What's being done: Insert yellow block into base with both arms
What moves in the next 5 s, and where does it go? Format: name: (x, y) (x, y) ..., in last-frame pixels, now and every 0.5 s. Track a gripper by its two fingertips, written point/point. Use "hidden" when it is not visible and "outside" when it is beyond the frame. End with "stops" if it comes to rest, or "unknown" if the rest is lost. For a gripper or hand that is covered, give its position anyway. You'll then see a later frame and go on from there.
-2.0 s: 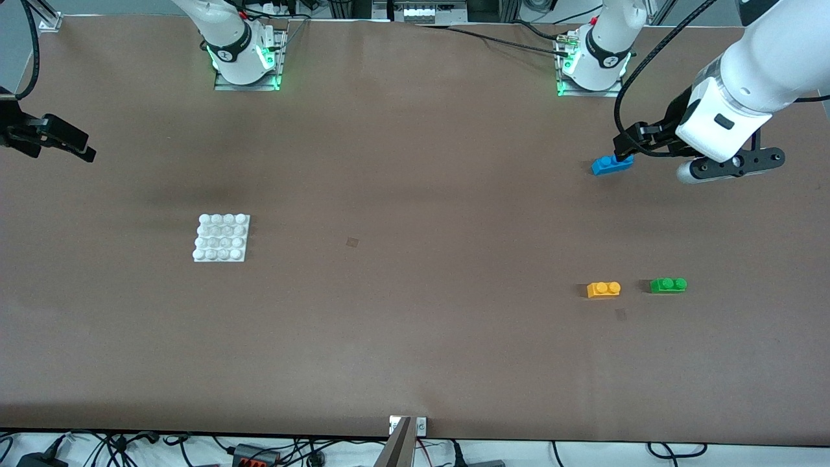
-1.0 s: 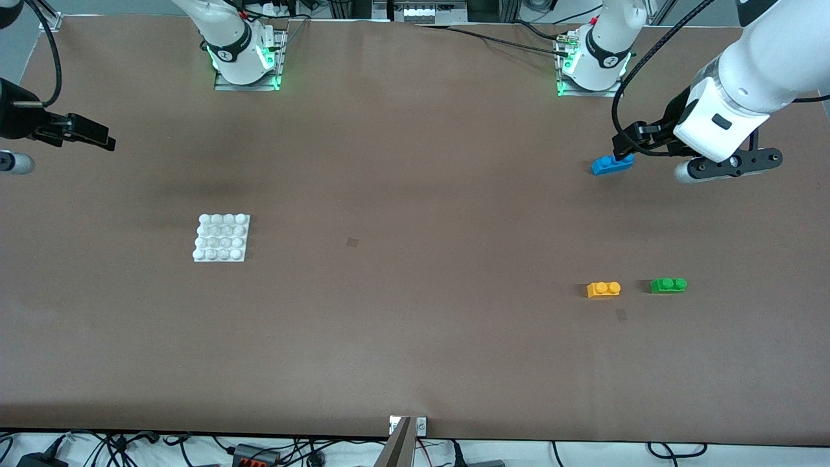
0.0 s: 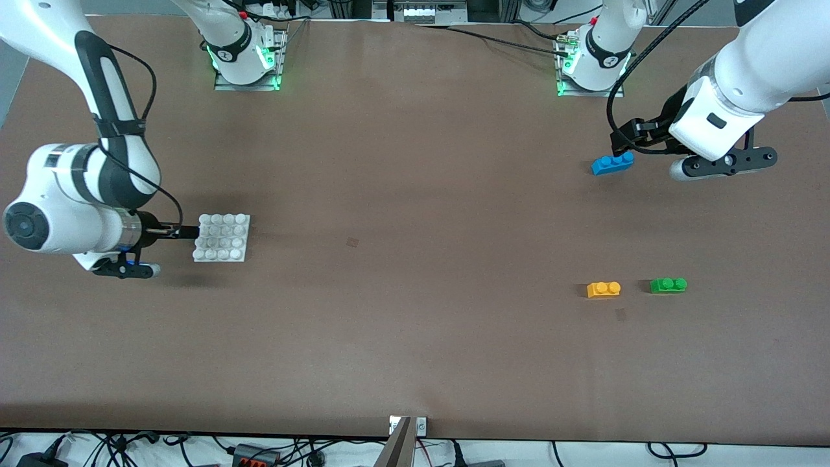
white studded base: (222, 237) (222, 237) (222, 237) (222, 237) (222, 237) (222, 237) (255, 233) (306, 228) (361, 226) (398, 221) (424, 213)
robot's left gripper: (615, 152)/(664, 146) (614, 152)/(664, 146) (614, 151)/(663, 146) (615, 152)/(665, 146) (611, 160)/(659, 154) (598, 207)/(641, 201) (597, 235)/(637, 228) (601, 263)/(640, 258) (597, 288)/(632, 284) (597, 294)/(633, 292) (593, 297)/(628, 296)
robot's right gripper: (160, 229)/(195, 232) (182, 228)/(215, 230) (192, 226)/(215, 227) (193, 229)/(216, 230) (196, 235)/(217, 236) (197, 236)/(216, 236) (227, 235)/(247, 233) (290, 225)/(310, 221) (335, 226)/(355, 224) (378, 219)/(398, 219) (401, 212)/(421, 212)

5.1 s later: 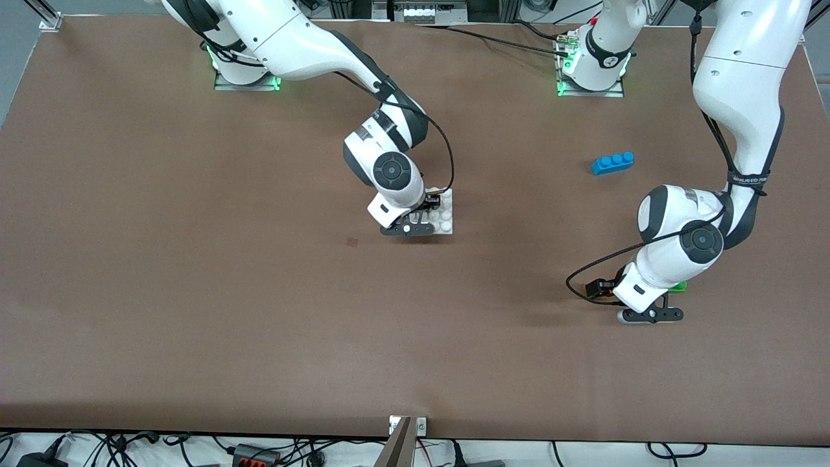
yellow block: (603, 289) (603, 289) (603, 289) (603, 289) (601, 288) (576, 273) (551, 258) hidden hidden hidden (447, 206)
robot's left gripper: (591, 297)/(626, 296) (595, 297)/(630, 298) (589, 292)/(624, 293) (587, 290)/(621, 291) (589, 290)/(614, 291) (585, 291)/(610, 292) (553, 267)/(579, 272) (497, 234)/(523, 239) (460, 213)/(486, 218) (442, 204)/(468, 208) (435, 205)/(459, 208)
robot's right gripper: (405, 209)/(425, 209) (409, 207)/(430, 206) (412, 205)/(432, 205) (417, 205)/(438, 205) (414, 206)/(446, 204) (384, 204)/(420, 203) (262, 193)/(307, 191) (136, 176)/(187, 172) (33, 144)/(85, 138) (35, 132)/(87, 127) (32, 131)/(84, 128)

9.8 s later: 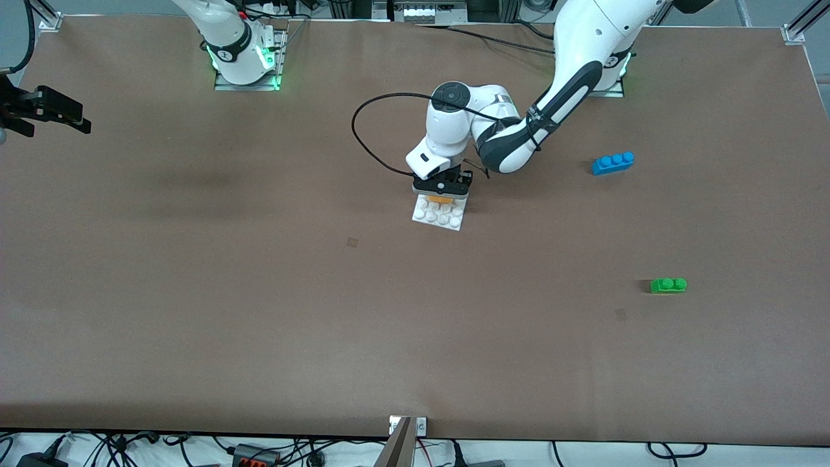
robot's left gripper: (428, 192)/(451, 195) (432, 192)/(455, 196) (431, 189)/(453, 195) (431, 189)/(453, 195) (430, 189)/(453, 195) (428, 188)/(459, 196) (436, 200)/(470, 206) (491, 209)/(534, 212) (604, 220)/(650, 215) (637, 175)/(686, 173) (633, 172)/(682, 171)

